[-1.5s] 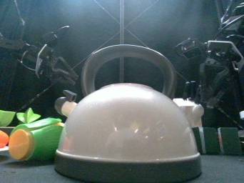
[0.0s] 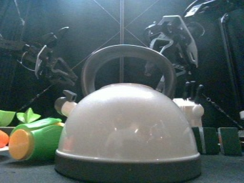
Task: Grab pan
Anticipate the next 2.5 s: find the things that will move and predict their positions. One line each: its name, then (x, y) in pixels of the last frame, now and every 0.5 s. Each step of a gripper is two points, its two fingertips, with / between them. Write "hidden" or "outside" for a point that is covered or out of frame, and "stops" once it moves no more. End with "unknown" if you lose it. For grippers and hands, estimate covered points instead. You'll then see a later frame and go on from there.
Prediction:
robot's left gripper: (73, 81)/(76, 74) (66, 88)/(72, 83) (64, 109)/(72, 107) (66, 123)/(75, 123) (65, 128)/(72, 128) (67, 126)/(70, 126)
robot's right gripper: (148, 69)/(159, 86) (128, 69)/(140, 83) (124, 66)/(135, 80) (126, 69)/(136, 82) stops

